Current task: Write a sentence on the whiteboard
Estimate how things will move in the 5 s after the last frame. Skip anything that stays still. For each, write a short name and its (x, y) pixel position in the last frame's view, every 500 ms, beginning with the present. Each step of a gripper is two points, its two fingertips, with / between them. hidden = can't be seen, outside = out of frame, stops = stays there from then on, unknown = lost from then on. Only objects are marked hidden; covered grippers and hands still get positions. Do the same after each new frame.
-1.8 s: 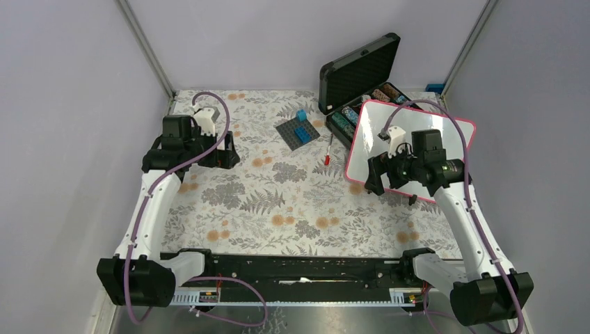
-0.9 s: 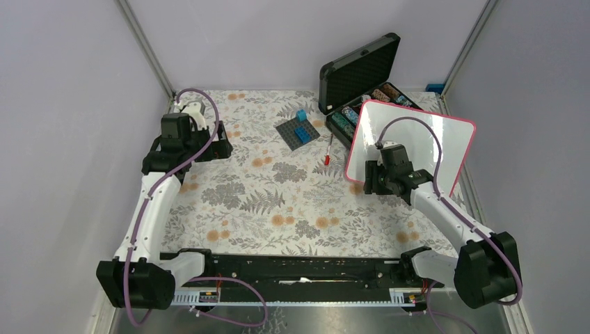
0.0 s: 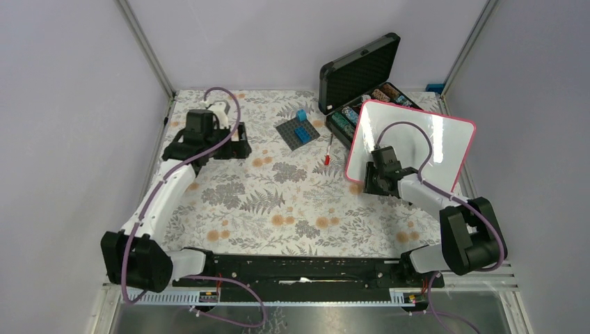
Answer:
pink-framed whiteboard: (409, 151) (407, 149) (407, 149) (407, 149) (404, 151) (385, 153) (357, 158) (314, 158) (286, 157) stops
white marker pen: (329, 149) (329, 149) (329, 149) (328, 149) (320, 156) (289, 137) (249, 118) (224, 115) (205, 107) (205, 104) (215, 93)
red marker cap: (327, 161) (327, 161) (327, 161) (325, 161) (315, 167) (285, 149) (246, 133) (225, 129) (207, 122) (208, 119) (215, 110)
robot's left gripper: (225, 150)/(251, 150) (293, 147)/(315, 152) (318, 143)/(333, 147) (324, 148)/(332, 150) (321, 157)/(321, 157) (293, 140)/(294, 140) (249, 119)/(250, 119) (225, 116)/(226, 115) (204, 108)/(205, 107) (206, 106)/(207, 105) (213, 94)/(214, 94)
robot's right gripper: (365, 189)/(374, 190) (370, 190)/(372, 190) (369, 190)/(372, 190) (370, 190)/(372, 190) (369, 192)/(371, 192) (357, 200)/(359, 200) (340, 209)/(342, 208) (310, 211)/(312, 210) (285, 211)/(287, 209) (272, 216)/(283, 209) (263, 222)/(278, 204)

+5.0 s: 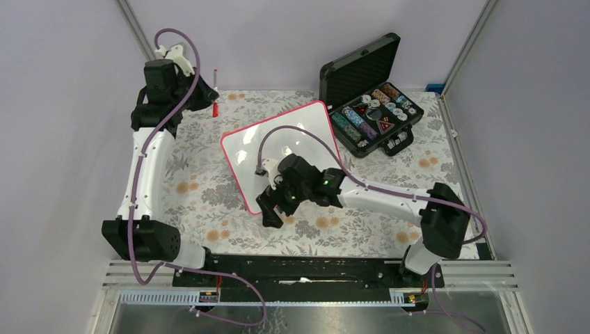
white marker pen: (216, 92) (261, 116) (303, 154) (320, 167) stops
red marker cap: (216, 110) (250, 131) hidden hidden hidden hidden hidden hidden hidden hidden hidden
robot's left gripper: (216, 94)/(217, 94) (263, 112)/(263, 113) (301, 160)/(301, 161) (313, 171)/(313, 171) (318, 164)/(318, 165) (321, 167)/(321, 168) (313, 157)/(316, 174) (309, 169)/(310, 171) (311, 171)/(312, 174) stops
robot's right gripper: (264, 223)/(278, 204) (305, 180)/(314, 168) (328, 166)/(332, 160) (327, 163)/(328, 162) (322, 166)/(323, 165) (322, 166)/(322, 166) (322, 166)/(322, 166) (322, 164)/(322, 164) (320, 166)/(321, 166) stops

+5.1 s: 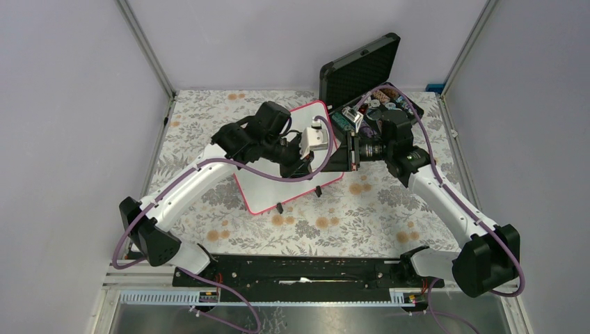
white marker pen: (324, 169) (335, 157) (351, 143) (358, 142) (359, 145) (359, 146) (359, 146) (335, 152) (307, 159) (279, 166) (270, 166)
robot's left gripper: (312, 174)/(312, 176) (300, 179)/(301, 181) (294, 204)/(295, 206) (313, 224)/(313, 227) (313, 224)/(314, 227) (314, 220)/(315, 231) (314, 206)/(318, 232) (284, 158)/(297, 180) (213, 141)/(234, 148) (212, 154)/(229, 157) (222, 153)/(230, 155)
robot's right gripper: (320, 169)/(320, 168) (326, 165)/(326, 165) (351, 140)/(352, 140) (358, 141)/(358, 141) (358, 143)/(359, 143) (358, 144)/(359, 144) (358, 144)/(358, 144) (342, 143)/(343, 143) (305, 151)/(305, 151) (279, 166)/(279, 165) (269, 168)/(270, 167)

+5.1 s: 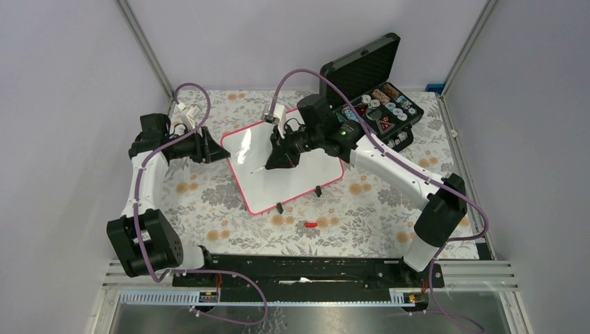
white marker pen: (267, 166) (259, 156) (255, 147) (254, 143) (254, 143) (255, 142) (256, 141) (257, 141) (261, 151) (263, 162) (261, 161)
robot's left gripper: (223, 152)/(230, 153) (228, 146)/(230, 146) stops
robot's right gripper: (266, 166)/(266, 165) (258, 156)/(258, 155) (252, 145)/(253, 144) (251, 144)/(252, 143) (252, 143)/(253, 142) (254, 141)/(255, 140) (257, 139)/(257, 138) (257, 140)/(258, 140) (258, 150)/(258, 149) (259, 162)/(259, 161) (255, 159)/(256, 159)

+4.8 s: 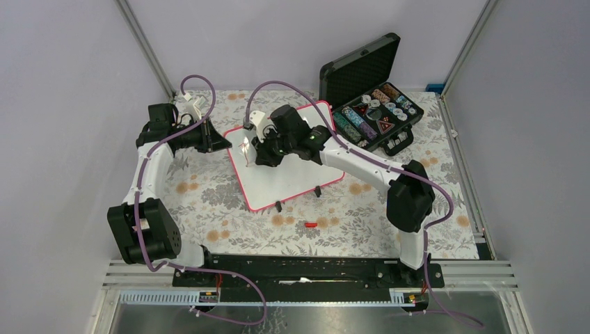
white marker pen: (262, 162) (259, 160) (264, 154) (265, 154) (265, 153) (265, 155) (266, 159) (268, 161) (267, 156) (266, 151) (268, 160)
robot's right gripper: (257, 161)/(258, 160) (254, 159)/(254, 158) (262, 153)/(263, 152) (264, 153)/(265, 152) (263, 152)/(264, 151) (261, 153)/(261, 152) (262, 159)/(263, 159) (265, 160)/(266, 159) (266, 154)/(267, 153) (263, 150)/(263, 149) (263, 157)/(263, 156)

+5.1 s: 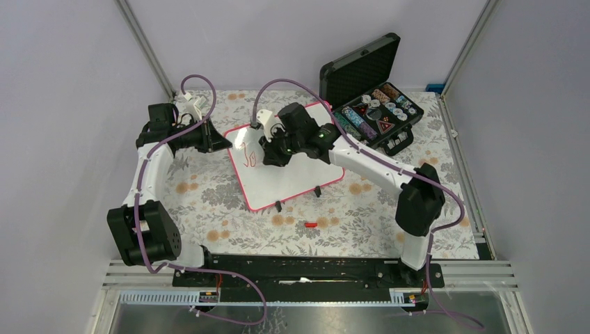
white marker pen: (268, 162) (275, 154) (273, 157) (271, 154) (271, 154) (272, 155) (274, 156) (275, 151) (275, 150) (276, 157) (277, 164)
robot's right gripper: (265, 161)/(266, 160) (274, 152)/(274, 151) (271, 155)/(271, 154) (268, 153)/(268, 152) (268, 152)/(268, 151) (268, 151)/(269, 151) (271, 155)/(271, 154) (272, 149)/(273, 149) (272, 148)/(273, 147) (274, 153)/(275, 153) (273, 165)/(273, 164)

